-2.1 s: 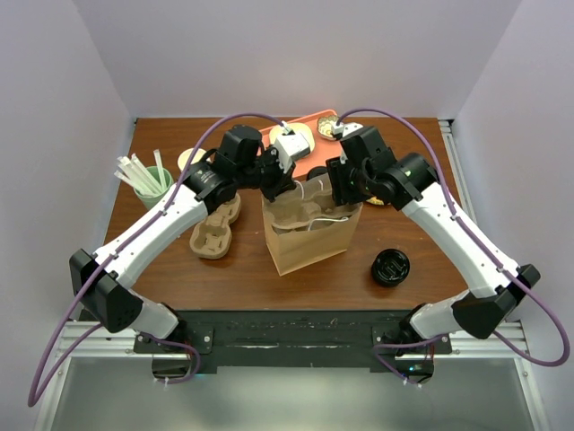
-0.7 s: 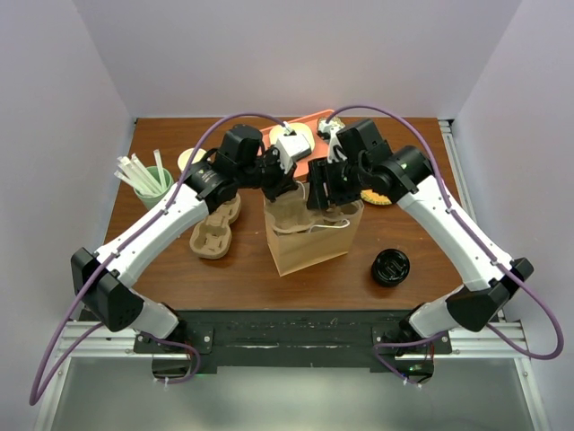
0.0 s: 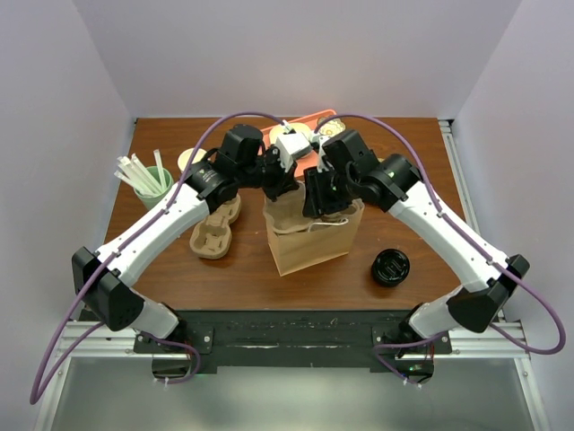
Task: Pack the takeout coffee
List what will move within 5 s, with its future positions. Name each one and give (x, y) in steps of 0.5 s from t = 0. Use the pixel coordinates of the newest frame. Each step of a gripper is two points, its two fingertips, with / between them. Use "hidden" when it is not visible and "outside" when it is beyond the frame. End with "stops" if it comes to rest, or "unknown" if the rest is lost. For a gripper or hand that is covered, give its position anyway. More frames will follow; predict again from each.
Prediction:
brown paper bag: (312, 228) (312, 228) (312, 227) (311, 226) (311, 225) (312, 223) (314, 221) (316, 217) (318, 214) stops
pulp cup carrier: (313, 209) (312, 209) (311, 207) (309, 206) (310, 205) (314, 206) (316, 203) (319, 196) (319, 192) (319, 189) (323, 189)
robot's left gripper: (299, 186)/(299, 186) (299, 185)/(299, 185) (299, 186)/(299, 186) (298, 185)/(298, 185) (298, 184)/(298, 184) (299, 183)/(299, 183) (300, 182)/(300, 182) (292, 162)/(300, 172) (272, 155)/(287, 163) (281, 169)/(281, 169) (286, 170)/(286, 170)
robot's right gripper: (306, 212)/(316, 209) (310, 209)/(319, 204) (307, 207)/(315, 201) (306, 205)/(314, 198) (306, 204)/(313, 197) (315, 203)/(324, 198) (319, 202)/(328, 198) (319, 199)/(328, 196) (315, 197)/(325, 195) (318, 195)/(328, 193) (321, 190)/(331, 189)

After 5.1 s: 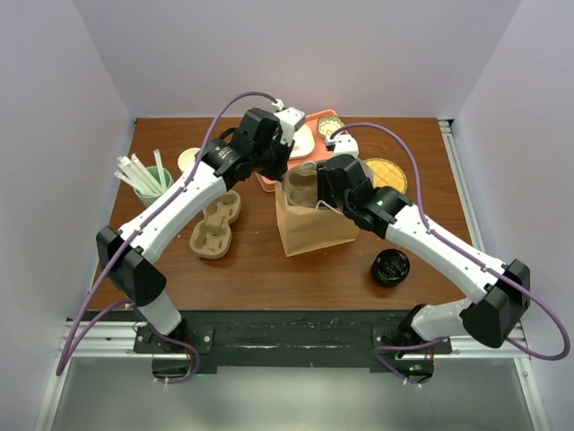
robot's left gripper: (286, 170)/(286, 170) (285, 166)/(285, 166) (281, 163)/(288, 166) (279, 169)/(287, 172) (270, 173)/(281, 173) (281, 185)/(292, 183) (280, 182)/(287, 182) (280, 177)/(284, 177) (278, 176)/(282, 176) stops

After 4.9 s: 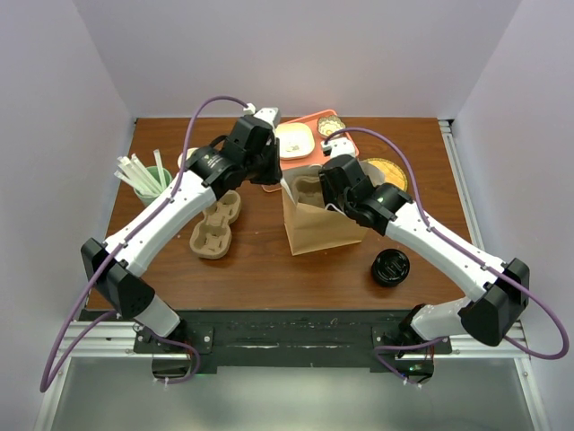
brown paper bag: (329, 209) (332, 209) (334, 210) (337, 210) (338, 210) (340, 210) (342, 210) (342, 208) (342, 208) (336, 205) (326, 201)
pulp cup carrier: (329, 194) (328, 197) (331, 204) (333, 213) (334, 216) (336, 217) (337, 218) (337, 218) (337, 218) (332, 216) (327, 216)
robot's left gripper: (275, 174)/(280, 174) (278, 165)/(294, 167) (288, 180)/(300, 182) (289, 182)/(296, 184) (274, 183)/(292, 183) (282, 178)/(297, 178) (295, 179)/(306, 180) (283, 166)/(302, 170) (284, 182)/(302, 184) (295, 180)/(295, 180) (279, 179)/(279, 179)
robot's right gripper: (330, 196)/(343, 192) (327, 183)/(349, 177) (328, 190)/(345, 185) (329, 209)/(343, 204) (327, 212)/(344, 207) (332, 169)/(354, 165) (376, 169)/(399, 166) (359, 150)/(382, 146) (372, 157)/(394, 155) (385, 180)/(385, 180) (370, 176)/(370, 176)

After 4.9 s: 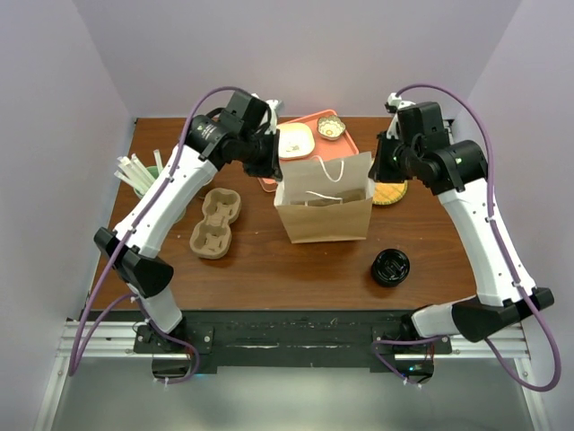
brown paper bag: (326, 199) (326, 215) (326, 215) (318, 214) (285, 214) (277, 217) stops
pulp cup carrier: (327, 214) (323, 230) (323, 230) (319, 228) hidden (280, 231) stops
robot's left gripper: (281, 177)/(281, 177) (264, 180)/(283, 181) (272, 181)/(292, 182) (278, 181)/(278, 181) (239, 191)/(239, 191) (218, 189)/(248, 189) (209, 179)/(242, 177) stops
robot's right gripper: (372, 174)/(372, 174) (356, 188)/(370, 189) (360, 172)/(376, 173) (369, 169)/(387, 169) (351, 143)/(370, 144) (327, 162)/(350, 159) (311, 172)/(334, 165) (314, 173)/(335, 165) (319, 173)/(335, 168) (313, 174)/(336, 167) (313, 175)/(337, 167)

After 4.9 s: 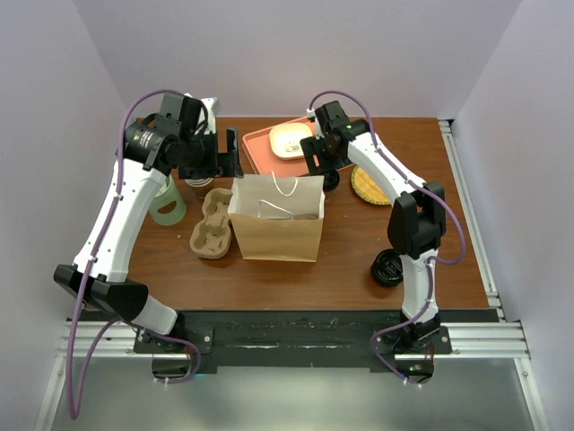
coffee cup with black lid: (325, 183) (325, 183) (326, 185) (335, 194) (331, 193) (329, 192) (330, 193) (340, 206) (355, 224) (361, 204) (363, 187)
robot's left gripper: (209, 175)/(242, 174) (209, 175)/(242, 174) (205, 172)/(238, 168) (203, 173)/(233, 167) (203, 172)/(234, 168) (203, 172)/(234, 169) (202, 172)/(233, 169) (199, 171)/(229, 168) (208, 176)/(235, 174) (223, 193)/(244, 193) (239, 183)/(239, 183)
robot's right gripper: (313, 174)/(337, 167) (313, 177)/(337, 169) (317, 177)/(336, 171) (343, 208)/(361, 203) (329, 188)/(353, 181) (316, 184)/(340, 175) (317, 184)/(338, 176) (327, 195)/(348, 188) (343, 215)/(364, 208) (347, 189)/(371, 183) (355, 174)/(381, 168)

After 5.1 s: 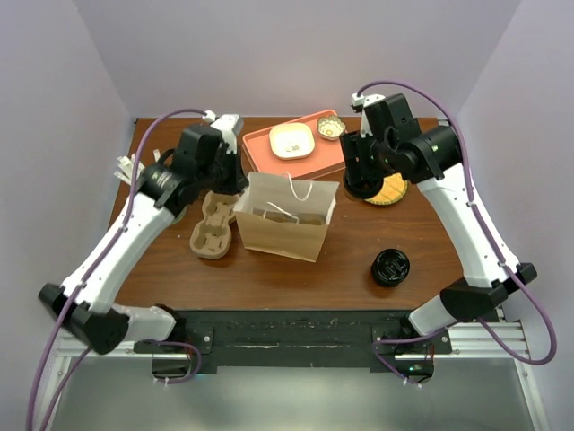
coffee cup with black lid: (362, 184) (355, 183) (328, 174) (301, 205) (278, 223) hidden hidden hidden hidden hidden hidden
robot's left gripper: (247, 182)/(247, 182) (237, 202)/(237, 202) (245, 197)/(245, 197) (247, 194)/(247, 194) (246, 193)/(246, 193) (245, 197)/(245, 197) (245, 203)/(245, 203) (247, 210)/(247, 210) (247, 211)/(247, 211) (246, 197)/(252, 199) (249, 201)/(250, 201)
robot's right gripper: (351, 174)/(377, 167) (356, 172)/(383, 164) (333, 173)/(355, 156) (311, 211)/(326, 189) (272, 226)/(288, 199) (258, 208)/(277, 179) (267, 218)/(284, 191) (278, 235)/(290, 207) (285, 223)/(297, 197) (288, 229)/(300, 202) (284, 233)/(296, 207)

